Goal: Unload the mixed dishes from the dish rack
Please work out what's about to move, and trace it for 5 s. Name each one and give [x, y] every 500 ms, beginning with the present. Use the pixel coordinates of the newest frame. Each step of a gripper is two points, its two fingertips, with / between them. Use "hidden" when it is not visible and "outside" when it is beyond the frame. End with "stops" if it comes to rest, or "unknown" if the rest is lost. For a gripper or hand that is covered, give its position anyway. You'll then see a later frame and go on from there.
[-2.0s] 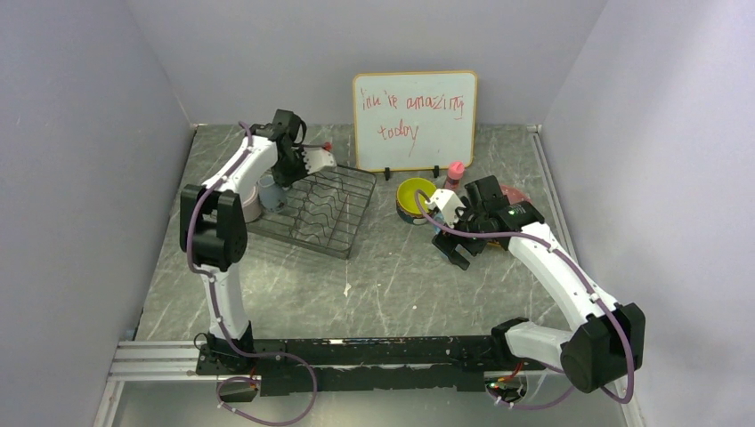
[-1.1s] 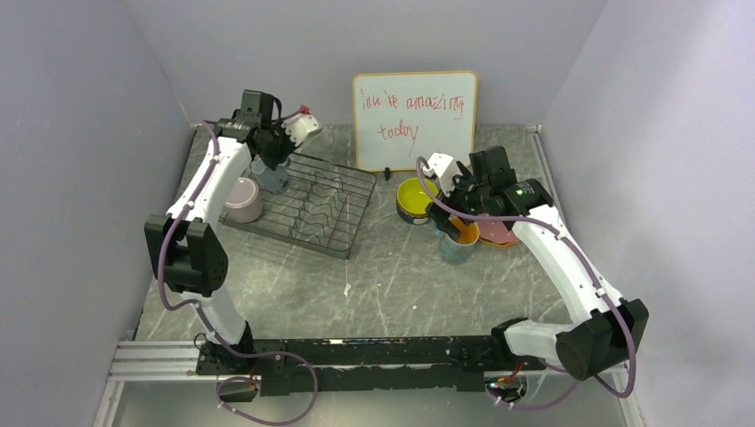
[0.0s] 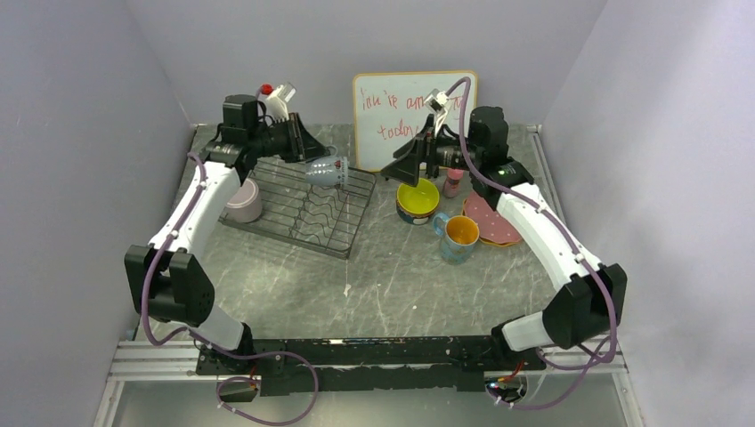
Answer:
small blue-grey mug: [327, 171] [341, 171] [349, 169] [355, 170] [356, 171] hidden hidden hidden hidden hidden hidden
robot's left gripper: [328, 152]/[330, 152] [344, 154]/[345, 153] [356, 155]/[358, 154] [360, 155]/[361, 154] [358, 161]/[367, 152] [340, 151]/[358, 153] [295, 148]/[321, 148] [268, 140]/[298, 141] [263, 141]/[294, 144] [248, 150]/[281, 158] [223, 169]/[256, 181]
robot's right gripper: [381, 170]/[393, 154] [373, 172]/[378, 163] [366, 177]/[370, 170] [359, 179]/[360, 177] [372, 177]/[372, 176] [404, 190]/[405, 189] [418, 236]/[419, 234] [416, 250]/[416, 249] [412, 255]/[413, 253] [411, 259]/[413, 250] [407, 266]/[413, 234]

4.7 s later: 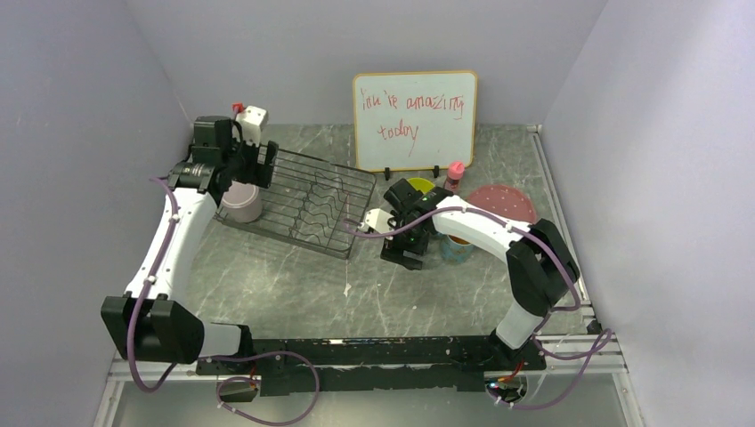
large pink mug: [242, 199] [242, 199] [242, 199] [254, 197] [278, 199] [284, 202] [283, 204] [272, 202] [261, 200] [252, 197] [253, 196]
robot's left gripper: [236, 161]/[270, 172] [211, 184]/[244, 193] [213, 198]/[244, 200] [233, 205]/[259, 202] [264, 210]/[287, 207] [256, 197]/[282, 200] [272, 178]/[298, 190] [274, 181]/[299, 198] [256, 189]/[279, 209] [243, 184]/[268, 203] [260, 158]/[285, 172]

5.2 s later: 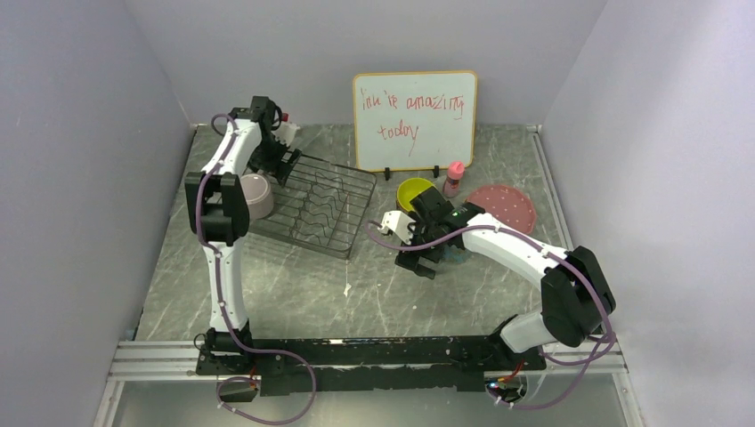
large pink mug: [254, 196] [249, 197] [252, 205] [263, 207] [262, 203] [261, 203] [258, 205] [264, 200] [277, 190] [289, 180] [326, 182]
robot's left gripper: [259, 174]/[284, 186] [251, 182]/[273, 191] [271, 196]/[277, 198] [284, 201]/[288, 203] [282, 188]/[286, 191] [277, 183]/[281, 186] [267, 185]/[271, 188] [258, 181]/[261, 185] [257, 171]/[260, 175] [276, 163]/[280, 168] [313, 165]/[317, 169]
robot's right gripper: [418, 274]/[427, 242] [419, 275]/[427, 243] [419, 275]/[427, 243] [419, 275]/[427, 243] [419, 275]/[427, 243] [419, 275]/[427, 243] [419, 275]/[427, 243] [419, 275]/[427, 243] [418, 268]/[428, 236] [405, 215]/[421, 184] [388, 209]/[397, 173]

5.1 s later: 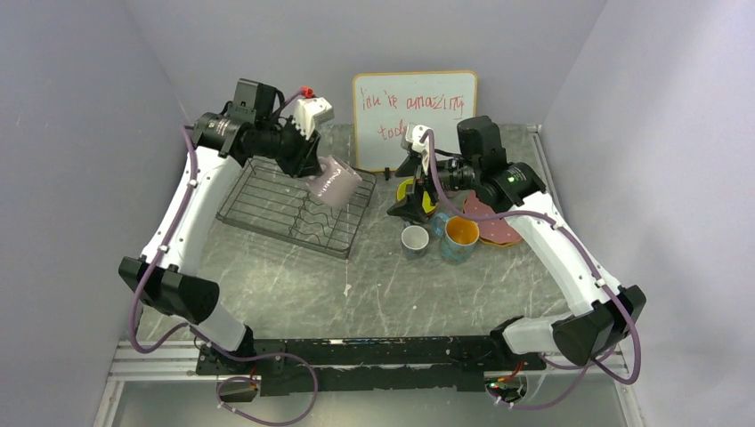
large pink mug: [333, 183] [362, 207] [368, 212] [366, 215] [367, 216] [380, 214] [399, 225] hidden hidden hidden hidden
robot's left gripper: [319, 167]/[322, 171] [348, 190]/[350, 194] [356, 193]/[357, 197] [359, 195]/[360, 199] [361, 194]/[363, 198] [355, 182]/[366, 206] [338, 171]/[353, 200] [314, 159]/[337, 185] [297, 149]/[323, 171] stops
robot's right gripper: [387, 211]/[394, 175] [388, 216]/[391, 180] [386, 231]/[384, 205] [380, 235]/[376, 219] [377, 231]/[377, 229] [387, 231]/[387, 229] [418, 249]/[418, 247] [442, 287]/[441, 284] [440, 292]/[440, 289] stops

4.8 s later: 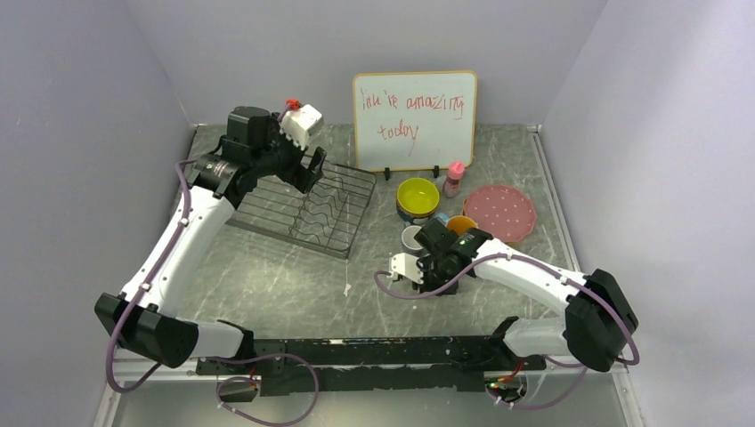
robot's left gripper: [296, 151]/[322, 174] [295, 152]/[322, 175] [275, 147]/[307, 163] [236, 152]/[271, 153] [237, 158]/[271, 160] [221, 163]/[257, 166] [224, 168]/[259, 173] stops
robot's right gripper: [437, 293]/[437, 289] [433, 296]/[432, 271] [430, 238]/[444, 202] [454, 167]/[488, 152] [473, 161]/[513, 153] [477, 166]/[517, 155] [474, 172]/[513, 158] [480, 170]/[520, 158] stops

